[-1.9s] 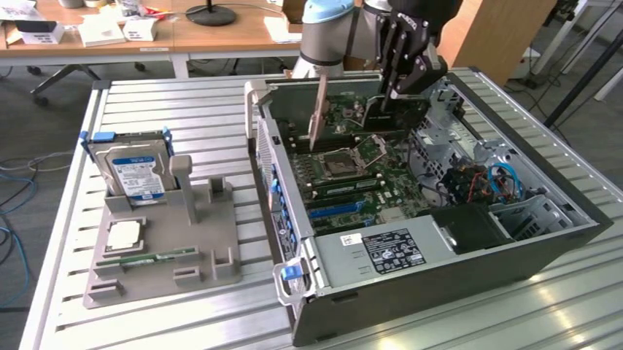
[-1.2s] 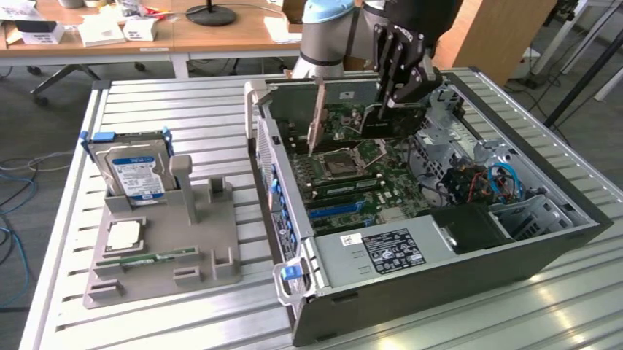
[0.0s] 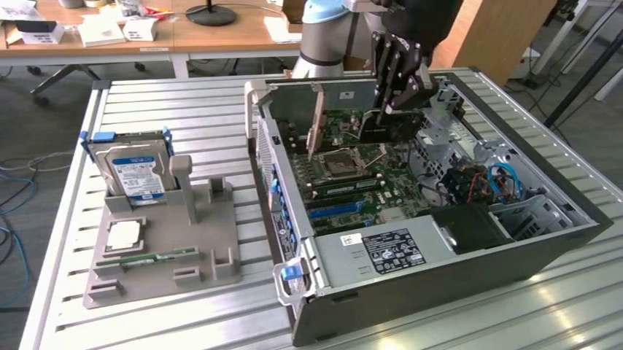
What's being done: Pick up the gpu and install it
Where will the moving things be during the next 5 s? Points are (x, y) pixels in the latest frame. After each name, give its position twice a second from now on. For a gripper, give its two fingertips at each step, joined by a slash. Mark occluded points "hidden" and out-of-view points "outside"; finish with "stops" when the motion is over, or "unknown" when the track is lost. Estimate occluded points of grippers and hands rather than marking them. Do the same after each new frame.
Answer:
graphics card: (362, 128) (361, 132) (359, 137) (357, 142) (356, 147) (355, 151) (354, 155) (353, 159) (353, 162) stops
gripper: (378, 116)/(383, 124) (377, 121)/(381, 129) (375, 127)/(379, 134) (374, 131)/(378, 139) (372, 136)/(376, 144) (371, 141)/(375, 148) (370, 145)/(373, 153) (368, 150)/(372, 157) (368, 152)/(371, 160) (367, 153)/(371, 161) (366, 158)/(369, 165)

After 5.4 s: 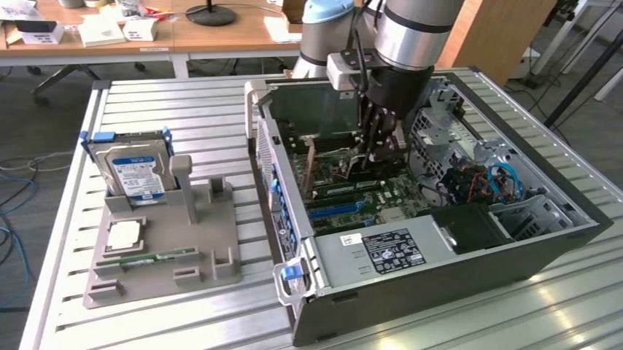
graphics card: (351, 168) (351, 169) (352, 171) (353, 173) (353, 175) (352, 178) (351, 181) (350, 183) stops
gripper: (365, 160)/(369, 167) (365, 160)/(369, 167) (367, 163)/(370, 170) (367, 164)/(371, 172) (367, 166)/(371, 174) (366, 170)/(369, 178) (364, 174)/(368, 182) (364, 176)/(367, 183) stops

